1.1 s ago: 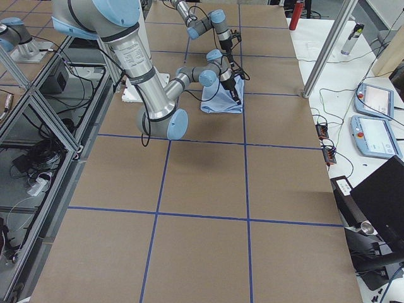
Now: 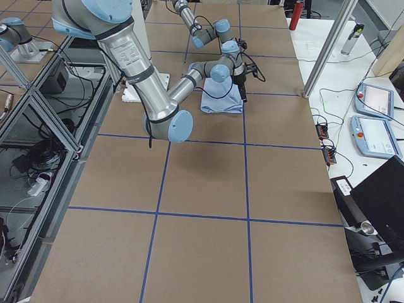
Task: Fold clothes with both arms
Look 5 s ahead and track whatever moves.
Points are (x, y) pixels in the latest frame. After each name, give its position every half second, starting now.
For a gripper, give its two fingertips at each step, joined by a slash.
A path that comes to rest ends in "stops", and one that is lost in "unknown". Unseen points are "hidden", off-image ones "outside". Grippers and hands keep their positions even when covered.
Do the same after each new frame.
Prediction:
light blue folded shirt: (223, 93) (223, 93) (223, 93) (225, 91) (228, 89) (230, 86) stops
robot's left gripper: (237, 73)/(239, 76) (238, 75)/(240, 77) (240, 76)/(240, 77) (246, 70)/(246, 70) (249, 67)/(249, 68) (247, 49)/(246, 55) (241, 21)/(237, 28) (232, 4)/(229, 10) (224, 0)/(222, 5) outside/(219, 1) outside
robot's right gripper: (243, 92)/(245, 102) (243, 93)/(245, 103) (243, 93)/(245, 103) (243, 93)/(245, 103) (243, 93)/(245, 103) (253, 99)/(256, 110) (266, 129)/(274, 143) (252, 163)/(259, 181) (238, 179)/(242, 198) (238, 178)/(241, 199) (231, 181)/(234, 202)

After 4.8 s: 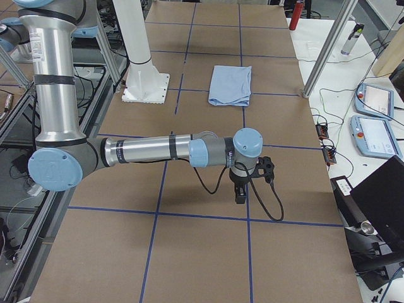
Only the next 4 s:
robot's right gripper: (234, 179)/(237, 200) (229, 181)/(232, 202) (226, 182)/(229, 203) (223, 186)/(225, 207) (223, 184)/(227, 204) stops

